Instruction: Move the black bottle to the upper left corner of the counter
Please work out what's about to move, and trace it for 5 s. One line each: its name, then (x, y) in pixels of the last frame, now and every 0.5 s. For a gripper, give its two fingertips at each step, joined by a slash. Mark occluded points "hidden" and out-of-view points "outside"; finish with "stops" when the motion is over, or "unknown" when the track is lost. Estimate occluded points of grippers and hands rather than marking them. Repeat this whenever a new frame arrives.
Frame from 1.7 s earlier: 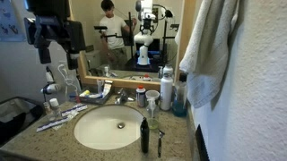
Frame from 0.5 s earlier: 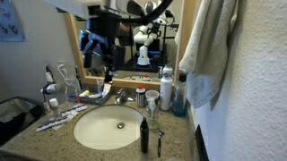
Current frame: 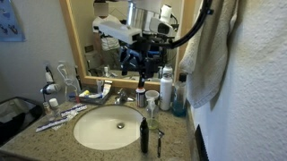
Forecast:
black bottle: (144, 136) (144, 136) (144, 136) (144, 136) (144, 136) (144, 136) (142, 133) (137, 126) (132, 119) (118, 107) (101, 95)
gripper: (141, 86)/(125, 75) (156, 101)/(143, 89) (155, 111)/(144, 98) (150, 124)/(141, 109) (150, 131)/(141, 116) (151, 132)/(143, 118) (148, 129)/(145, 124) (148, 128)/(145, 123) (139, 113)/(137, 109) (114, 96)/(111, 94) (102, 86)/(98, 85)

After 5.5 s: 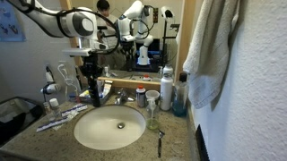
black bottle: (94, 92) (86, 91) (83, 87) (82, 82) (84, 80) (86, 80) (85, 81) (86, 83) (88, 84) (92, 86) (92, 86)
gripper: (95, 85)/(91, 84) (86, 85)/(82, 85) (84, 81)/(79, 81) (83, 75)/(78, 75) (86, 74)/(82, 74) (87, 75)/(83, 75) (87, 76)/(83, 76) (87, 77)/(83, 77) (90, 77)/(86, 77) (93, 79)/(89, 79) (96, 78)/(89, 79)

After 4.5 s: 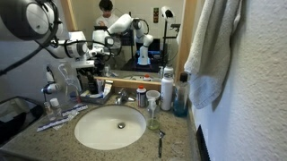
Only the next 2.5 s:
gripper: (93, 79)/(90, 79) (97, 78)/(89, 79) (99, 78)/(88, 79) (100, 78)/(88, 79) (102, 74)/(91, 75) (106, 69)/(95, 70)

